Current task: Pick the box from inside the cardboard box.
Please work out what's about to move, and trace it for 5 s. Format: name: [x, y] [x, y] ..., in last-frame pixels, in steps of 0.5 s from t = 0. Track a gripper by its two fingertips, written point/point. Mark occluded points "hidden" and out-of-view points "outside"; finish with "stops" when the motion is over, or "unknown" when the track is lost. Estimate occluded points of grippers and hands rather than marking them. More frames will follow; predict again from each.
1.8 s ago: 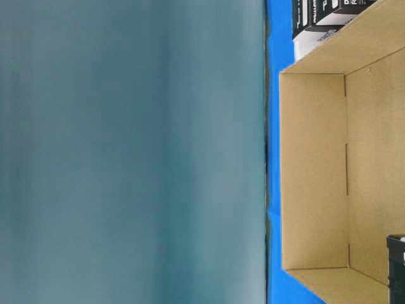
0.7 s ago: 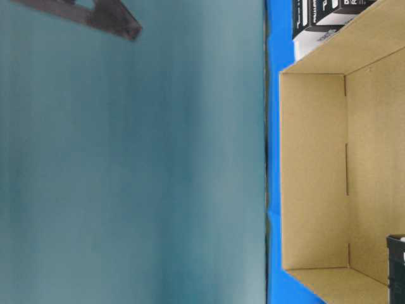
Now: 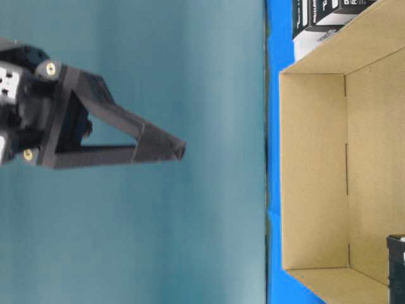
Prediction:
small black Dynamixel box: [402, 274] [402, 274] [402, 274] [402, 274] [402, 274] [402, 274] [402, 274] [402, 274] [399, 263] [393, 247] [384, 225]
robot's right gripper: [169, 153]/[169, 153] [220, 176]/[219, 174] [274, 233]/[266, 192] [358, 288]/[336, 228] outside/[350, 265] outside/[369, 270] outside/[382, 267] outside/[381, 262] [403, 298]/[369, 236] [372, 267]/[346, 215] [352, 242]/[332, 195]

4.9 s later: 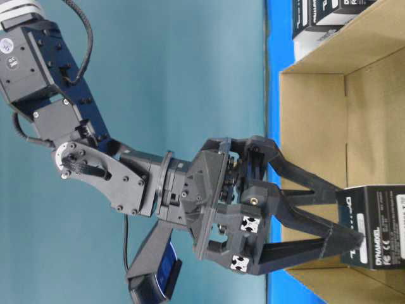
small black Dynamixel box: [385, 227] [381, 220] [378, 215] [377, 214] [376, 213] [375, 213] [375, 213] [375, 213] [375, 213] [375, 213] [366, 213]
robot's right gripper: [355, 244]/[334, 197] [347, 238]/[329, 192] [320, 243]/[308, 195] [206, 245]/[216, 206] [72, 208]/[106, 204] [63, 217]/[92, 214] [208, 227]/[201, 226] [300, 221]/[274, 223] [344, 219]/[306, 224] [386, 219]/[339, 227] [397, 222]/[360, 226]

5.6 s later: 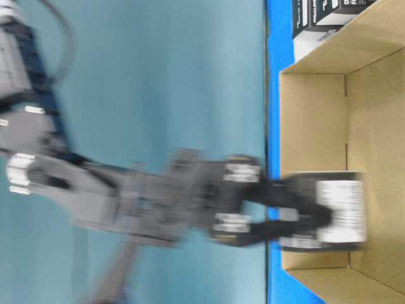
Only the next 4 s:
small black Dynamixel box: [318, 211] [143, 142] [37, 66] [3, 1] hidden hidden hidden hidden hidden
robot's right gripper: [331, 226]/[309, 224] [137, 162]/[144, 164] [3, 71]/[34, 80] outside outside outside outside outside outside

